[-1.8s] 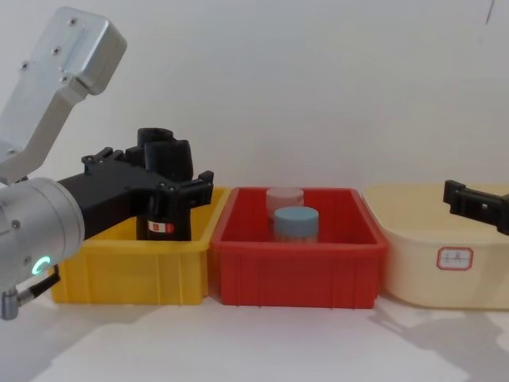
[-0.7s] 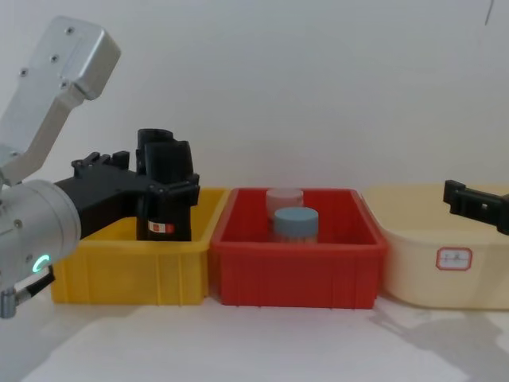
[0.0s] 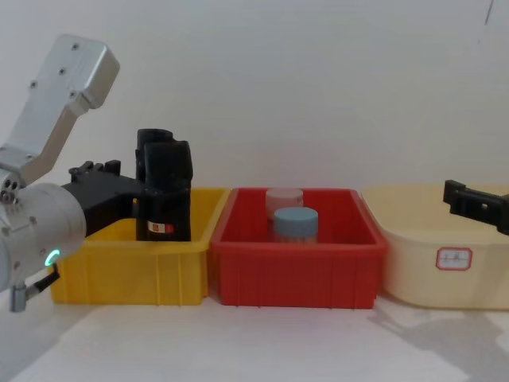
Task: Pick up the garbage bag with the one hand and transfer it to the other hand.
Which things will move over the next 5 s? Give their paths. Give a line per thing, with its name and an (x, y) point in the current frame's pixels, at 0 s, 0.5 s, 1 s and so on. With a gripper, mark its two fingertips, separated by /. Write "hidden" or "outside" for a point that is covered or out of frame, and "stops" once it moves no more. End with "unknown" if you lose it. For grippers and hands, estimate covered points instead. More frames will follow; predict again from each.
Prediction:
black garbage bag roll: (169, 211) (169, 211) (170, 210) (175, 188) (207, 129) (272, 90) (353, 92) (411, 107) (428, 113) (438, 116) (441, 116)
left gripper: (183, 200)/(114, 171) (198, 184)/(134, 164) (199, 173)/(153, 161) (202, 148)/(160, 138) (236, 89)/(193, 79) (306, 45)/(262, 38) (392, 41)/(346, 37) (453, 54)/(406, 50) (473, 58)/(424, 54) (483, 59)/(433, 55) (486, 60)/(436, 56)
right gripper: (449, 196)/(507, 186) (449, 196)/(507, 186) (449, 196)/(507, 186) (449, 196)/(507, 186) (449, 196)/(507, 186) (449, 196)/(507, 186) (449, 196)/(507, 186) (449, 196)/(507, 186) (443, 184)/(504, 168) (436, 169)/(498, 145) (406, 154)/(471, 132)

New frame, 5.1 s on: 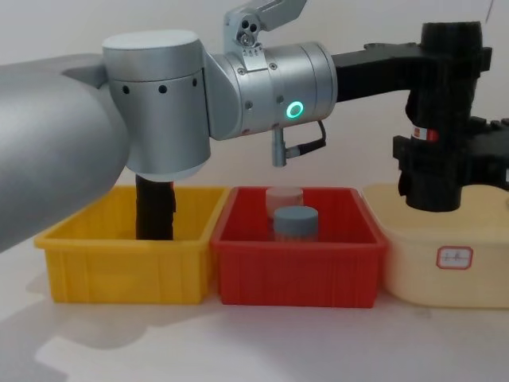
black garbage bag roll: (441, 116) (441, 116) (443, 116) (460, 116) (477, 115) hidden hidden hidden hidden hidden hidden
left gripper: (487, 60)/(437, 56) (488, 60)/(437, 56) (488, 60)/(437, 56) (495, 62)/(434, 53) (502, 64)/(430, 51) (501, 64)/(429, 51) (487, 61)/(415, 48) (423, 53)/(353, 39) (333, 45)/(263, 31) (246, 46)/(174, 34) (193, 54)/(116, 43)
right gripper: (398, 151)/(464, 130) (391, 149)/(457, 132) (398, 148)/(446, 135) (419, 146)/(460, 136) (437, 146)/(478, 135) outside outside outside (399, 103)/(459, 79) (359, 120)/(418, 98) (305, 151)/(363, 132)

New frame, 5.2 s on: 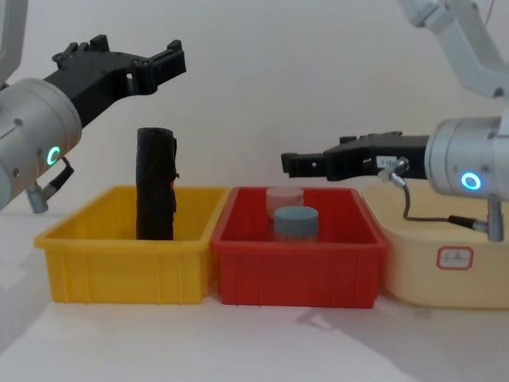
toothpick jar with blue lid: (296, 242) (296, 242) (296, 242) (296, 242) (295, 241) (295, 241) (309, 214) (333, 171) (357, 128) (404, 162) (457, 216)
left gripper: (180, 57)/(102, 47) (174, 58)/(96, 48) (169, 59)/(90, 49) stops
right gripper: (286, 165)/(344, 146) (288, 185)/(342, 164) (290, 205)/(341, 181) (287, 217)/(336, 193) (278, 220)/(327, 197) (275, 223)/(314, 205) (290, 197)/(323, 183) (316, 152)/(351, 139) (342, 107)/(378, 96) (385, 126)/(426, 111) (432, 161)/(480, 141)

